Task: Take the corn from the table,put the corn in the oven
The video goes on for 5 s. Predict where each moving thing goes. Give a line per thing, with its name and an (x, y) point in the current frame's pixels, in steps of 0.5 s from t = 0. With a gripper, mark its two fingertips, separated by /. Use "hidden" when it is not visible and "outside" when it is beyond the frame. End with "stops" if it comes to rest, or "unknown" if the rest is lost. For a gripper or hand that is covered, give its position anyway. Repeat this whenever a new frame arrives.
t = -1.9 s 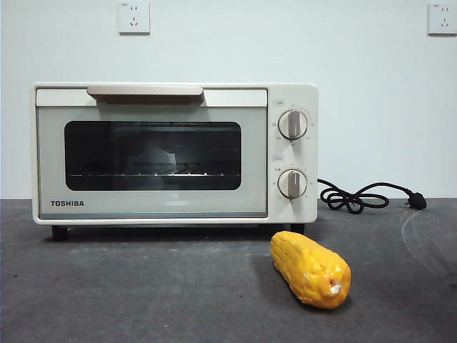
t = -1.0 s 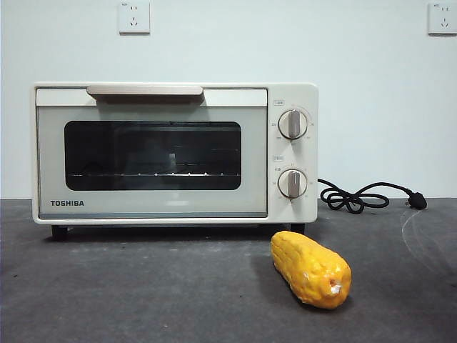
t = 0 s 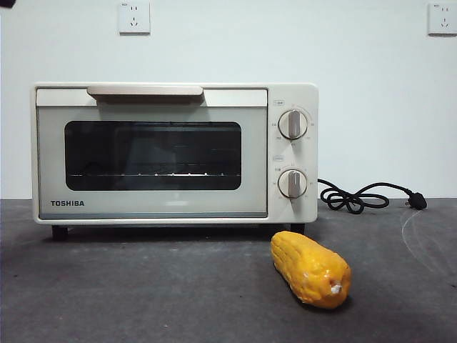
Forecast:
yellow corn cob: (311, 269) (311, 269) (311, 269) (311, 269) (311, 269) (311, 269) (310, 264) (296, 214) (231, 61) hidden hidden
left gripper: (11, 6)/(14, 2) outside outside outside outside outside outside outside outside (141, 64)/(144, 61) (143, 78)/(146, 75)
right gripper: outside outside (333, 21)/(336, 27) (291, 75)/(327, 101) (259, 132)/(337, 160) (261, 209)/(341, 217) (261, 276)/(340, 263) (269, 228)/(311, 207) (206, 78)/(251, 57) outside outside

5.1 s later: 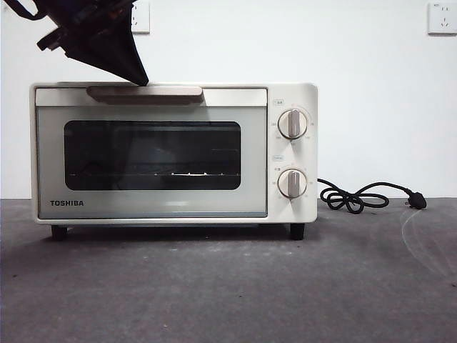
yellow corn cob: hidden hidden hidden hidden hidden hidden (90, 98) (145, 130) (158, 138) (155, 148) (148, 165)
toaster oven door: (152, 152) (149, 152) (142, 165) (139, 237) stops
left gripper: (144, 86)/(147, 82) (136, 89)/(141, 86) (135, 95)/(140, 91) outside outside outside outside outside outside outside outside
right gripper: outside outside outside outside outside outside (85, 117)/(102, 101) (142, 147)/(154, 132) (156, 155)/(165, 139) (152, 161)/(164, 144) (142, 163)/(159, 141)

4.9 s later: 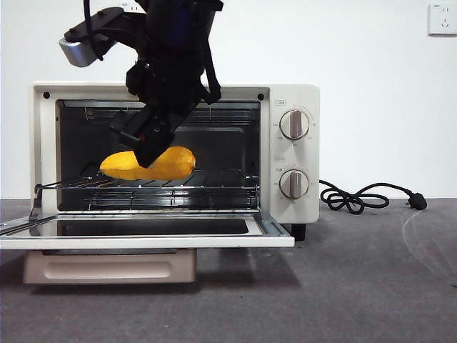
toaster oven door: (139, 237) (139, 237) (139, 237) (139, 237) (139, 237) (139, 237) (139, 237) (139, 237) (139, 237) (143, 227) (147, 188)
right gripper: (145, 166)/(161, 146) (134, 155)/(153, 130) (117, 149)/(137, 118) (101, 84)/(114, 73) outside outside outside outside outside outside outside

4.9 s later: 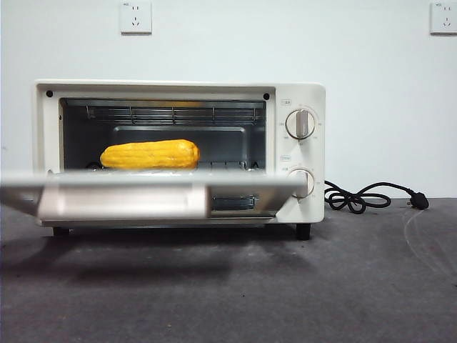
yellow corn cob: (151, 156) (158, 155) (159, 159) stops
toaster oven door: (146, 194) (154, 150) stops
left gripper: outside (33, 99)/(35, 96) (45, 100)/(48, 95) (48, 104)/(51, 100) (47, 102)/(50, 99) (46, 63)/(49, 60) outside outside outside outside outside
right gripper: outside outside outside outside outside outside outside outside (328, 5)/(333, 10) (334, 15)/(339, 20) (332, 12)/(337, 18)

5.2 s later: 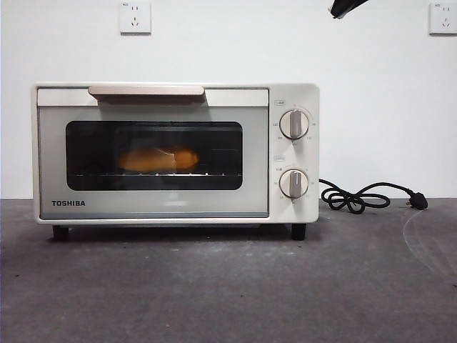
right gripper: (331, 11)/(336, 17) (331, 11)/(336, 17) (331, 11)/(336, 17) (331, 12)/(336, 18) (331, 12)/(336, 18) (331, 12)/(336, 18) (343, 13)/(348, 19) outside outside outside outside

